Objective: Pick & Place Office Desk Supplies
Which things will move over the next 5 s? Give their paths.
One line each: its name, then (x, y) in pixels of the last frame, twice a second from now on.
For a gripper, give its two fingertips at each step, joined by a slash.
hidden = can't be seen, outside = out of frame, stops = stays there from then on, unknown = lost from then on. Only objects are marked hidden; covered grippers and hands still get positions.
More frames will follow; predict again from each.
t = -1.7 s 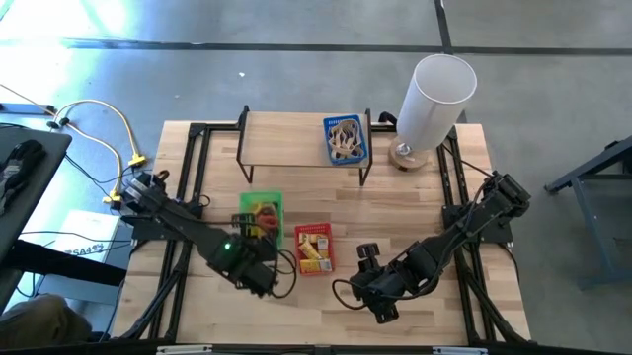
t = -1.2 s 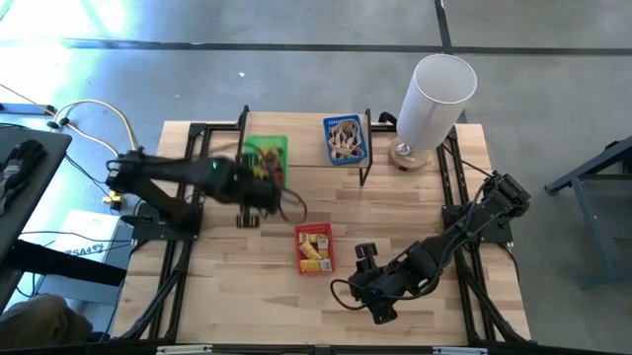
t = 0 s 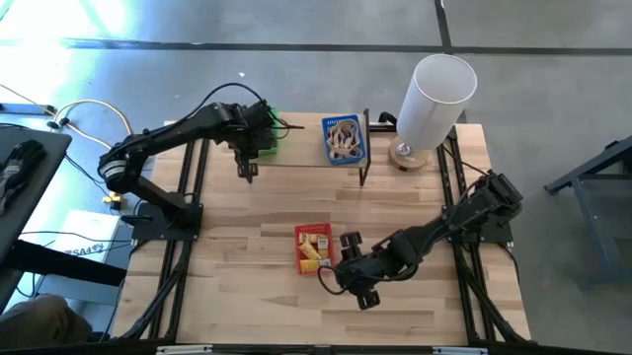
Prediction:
red basket of yellow erasers: (314, 248) (314, 248) (314, 248) (314, 248) (314, 248) (314, 247) (316, 240) (317, 239) (318, 238) (320, 235) (317, 214)
robot's left gripper: (255, 155)/(255, 155) (255, 152)/(255, 155) (255, 150)/(256, 154) (248, 159)/(249, 163) (250, 199)/(251, 203) (248, 215)/(250, 219) (252, 228)/(253, 232) (252, 231)/(253, 235) (256, 225)/(258, 229) (257, 223)/(258, 227) (258, 220)/(259, 224)
robot's right gripper: (344, 281)/(340, 267) (342, 281)/(339, 266) (343, 281)/(339, 266) (344, 285)/(339, 271) (328, 292)/(324, 279) (315, 285)/(311, 271) (309, 280)/(305, 267) (314, 271)/(312, 258) (315, 267)/(314, 260) (320, 262)/(320, 262) (314, 251)/(314, 251)

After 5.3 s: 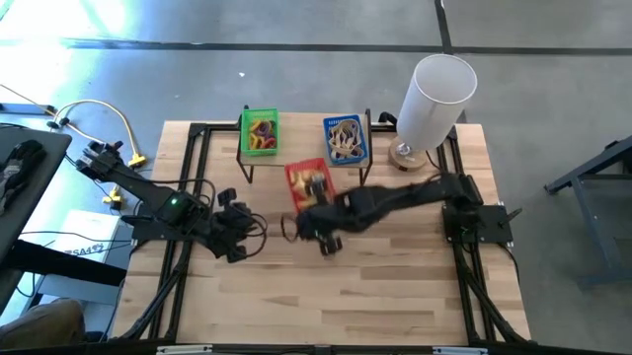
red basket of yellow erasers: (310, 186) (306, 144) (302, 137) stops
robot's left gripper: (257, 222)/(258, 226) (254, 222)/(255, 226) (253, 220)/(254, 225) (253, 220)/(254, 225) (253, 220)/(254, 225) (253, 219)/(254, 224) (256, 215)/(256, 219) (237, 201)/(237, 205) (242, 195)/(243, 198) (250, 225)/(249, 228) (252, 217)/(251, 220)
robot's right gripper: (310, 218)/(310, 218) (297, 165)/(297, 165) (296, 161)/(296, 161) (297, 161)/(297, 157) (296, 160)/(296, 146) (320, 175)/(319, 163) (368, 204)/(368, 203) (389, 218)/(389, 218) (386, 235)/(386, 235) (382, 230)/(382, 230) (383, 227)/(383, 227)

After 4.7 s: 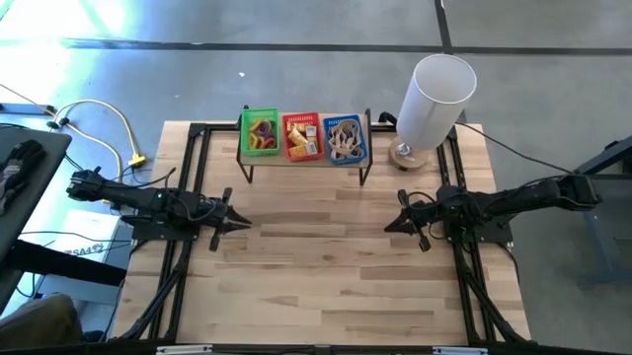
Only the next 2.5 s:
robot's left gripper: (250, 224)/(250, 227) (250, 215)/(249, 218) (247, 210)/(247, 213) stops
robot's right gripper: (383, 230)/(383, 230) (384, 222)/(384, 222) (389, 213)/(389, 213) (389, 213)/(389, 213) (390, 208)/(390, 208) (390, 220)/(390, 220)

